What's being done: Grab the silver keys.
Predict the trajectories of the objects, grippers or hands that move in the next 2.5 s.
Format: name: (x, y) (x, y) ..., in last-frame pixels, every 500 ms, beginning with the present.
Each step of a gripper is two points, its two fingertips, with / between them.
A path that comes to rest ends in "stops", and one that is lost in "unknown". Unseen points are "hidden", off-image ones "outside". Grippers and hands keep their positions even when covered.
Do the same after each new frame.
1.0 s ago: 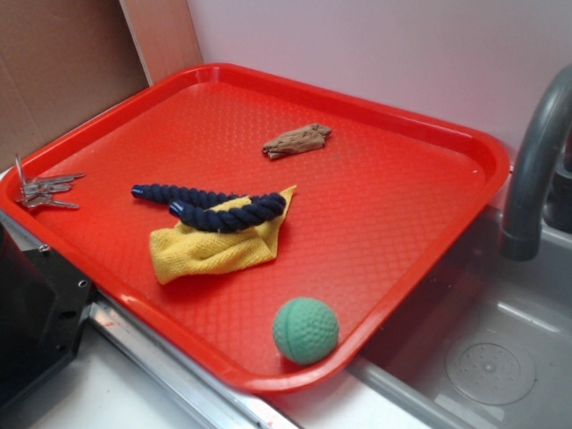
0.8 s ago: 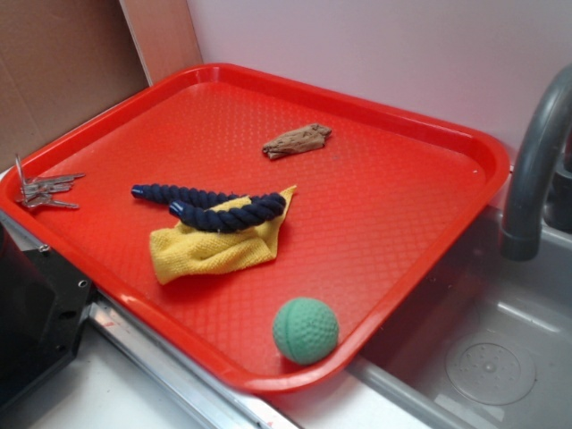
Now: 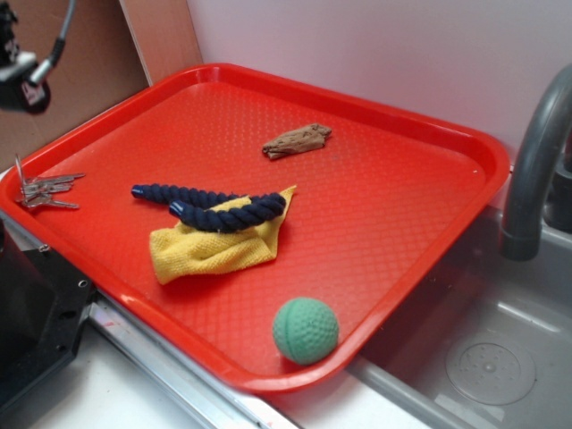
silver keys: (45, 188) (45, 188) (45, 188) (47, 187) (59, 184) (86, 73)
robot's right gripper: outside/(25, 100) outside/(16, 161) (4, 173)/(60, 179) (30, 180)/(62, 183) (33, 154)/(49, 158) (69, 6)/(82, 10)

